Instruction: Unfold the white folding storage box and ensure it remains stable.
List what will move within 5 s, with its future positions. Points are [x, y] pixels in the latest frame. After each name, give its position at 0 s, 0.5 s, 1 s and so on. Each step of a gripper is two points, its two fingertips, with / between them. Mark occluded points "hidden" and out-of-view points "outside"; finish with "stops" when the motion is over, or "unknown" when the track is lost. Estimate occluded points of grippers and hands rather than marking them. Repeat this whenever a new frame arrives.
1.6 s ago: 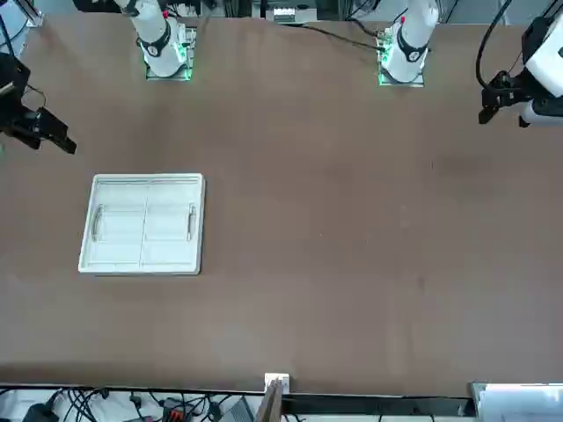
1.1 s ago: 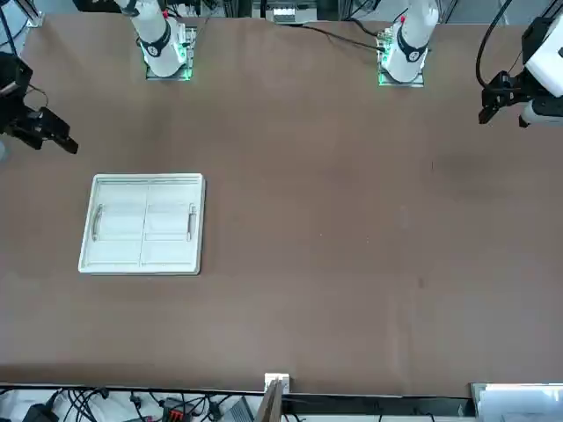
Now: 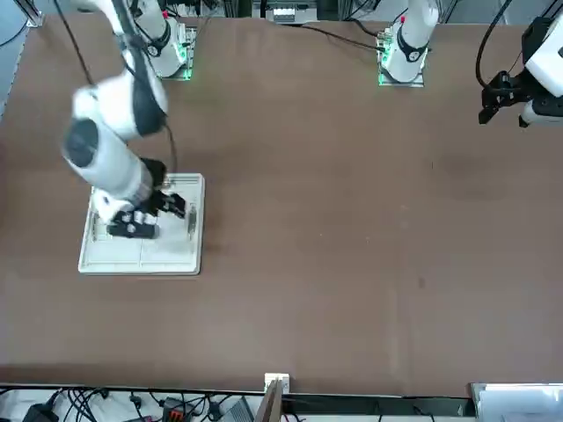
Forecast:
left gripper: [182, 218]/[185, 209] [194, 227]/[197, 219] [206, 236]/[209, 229] [208, 235]/[212, 228] [214, 232]/[217, 225] [212, 231]/[216, 224] [211, 230]/[214, 223] [208, 229]/[213, 222] [204, 228]/[210, 223] [197, 226]/[205, 223] [196, 225]/[203, 223]

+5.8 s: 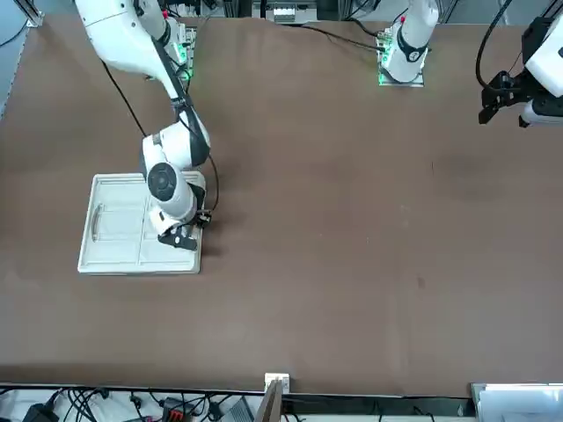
white folding storage box: [142, 223] [140, 221] [137, 220] [133, 218] [130, 219] [127, 220] [125, 220] [125, 220] [124, 219] stops
left gripper: [195, 223]/[203, 222] [192, 220]/[200, 219] [188, 218]/[196, 217] [184, 216]/[192, 214] [182, 216]/[190, 215] [181, 217]/[190, 216] [180, 216]/[189, 215] [179, 215]/[188, 214] [179, 214]/[188, 212] [178, 211]/[187, 209] [178, 209]/[186, 207]

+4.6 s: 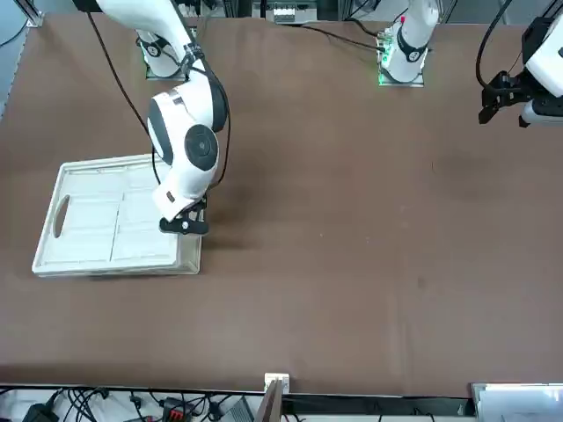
left gripper: [178, 210]/[186, 208] [178, 208]/[186, 207] [177, 208]/[185, 207] [176, 208]/[184, 206] [175, 207]/[183, 206] [174, 207]/[182, 206] [173, 207]/[181, 206] [172, 207]/[180, 207] [171, 207]/[179, 207] [165, 205]/[173, 204] [160, 201]/[168, 200]

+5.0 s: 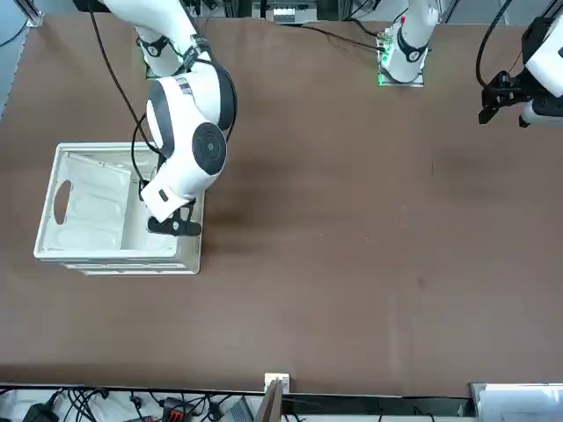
left gripper: [160, 201]/[168, 200] [156, 203]/[163, 202] [142, 208]/[147, 203] [128, 212]/[130, 205] [144, 210]/[146, 204] [157, 218]/[158, 212] [161, 222]/[163, 216] [166, 226]/[168, 221] [174, 230]/[176, 225] stops

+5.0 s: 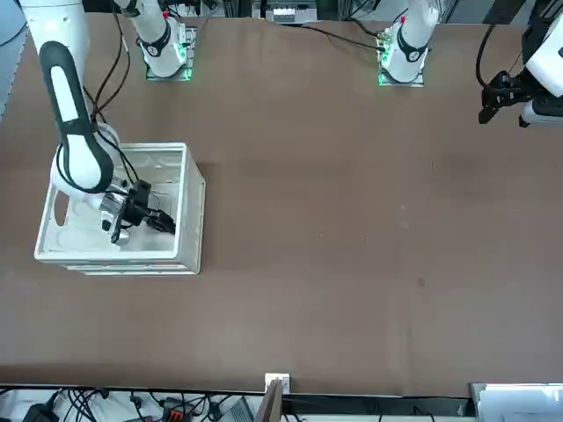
left gripper: [177, 234]/[179, 229] [167, 228]/[170, 222] [141, 216]/[143, 210] [118, 208]/[121, 202] [100, 210]/[104, 204] [90, 214]/[94, 208] [84, 219]/[88, 213] [85, 223]/[89, 217] [86, 207]/[87, 200] [86, 200]/[87, 193] [82, 197]/[84, 191]

